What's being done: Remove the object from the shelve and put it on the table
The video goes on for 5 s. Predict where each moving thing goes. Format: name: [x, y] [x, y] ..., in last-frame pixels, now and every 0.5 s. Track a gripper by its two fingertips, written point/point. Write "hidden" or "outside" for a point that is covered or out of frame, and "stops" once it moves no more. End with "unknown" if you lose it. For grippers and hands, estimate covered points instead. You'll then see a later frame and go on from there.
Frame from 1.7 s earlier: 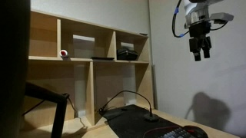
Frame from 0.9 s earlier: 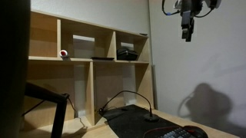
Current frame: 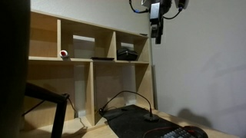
white bottle with red cap: [64, 54] [64, 54] [64, 54] [64, 54] [64, 54] [64, 54] [64, 54] [64, 54] [64, 54] [65, 53] [68, 50]
gripper: [157, 43]/[155, 37] [140, 51]/[128, 45] [118, 46]/[100, 38] [95, 49]/[76, 40] [77, 41]/[60, 30] [76, 49]/[60, 38] [68, 57]/[55, 46] [68, 58]/[57, 47] [67, 60]/[59, 52] [64, 56]/[61, 54] [63, 53]/[62, 52]

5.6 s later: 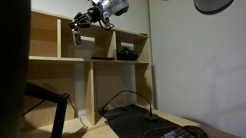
white bottle with red cap: [76, 36] [90, 32] [102, 58] [104, 78] [107, 97] [107, 105] [106, 105] [106, 106] [101, 123] [103, 132] [101, 133]
gripper: [71, 28]/[71, 27] [89, 19]/[88, 19] [100, 46]/[99, 46] [102, 60]/[101, 60] [104, 90]/[103, 90] [102, 95]/[102, 94] [102, 95]/[102, 94] [101, 95]/[101, 94] [94, 118]/[94, 118] [99, 121]/[99, 120] [113, 127]/[112, 125]

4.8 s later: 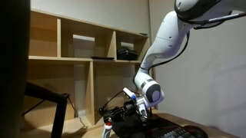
white bottle with red cap: [106, 134] [93, 132] [81, 130] [93, 128] [98, 121] [100, 123] [99, 126] [101, 128] [101, 129] stops
gripper: [105, 123]/[104, 122] [115, 128]/[114, 126] [75, 118]/[75, 116] [88, 117]/[88, 116] [95, 109]/[95, 109] [96, 112]/[96, 112] [96, 115]/[96, 114] [97, 117]/[98, 116] [97, 118]/[97, 117] stops

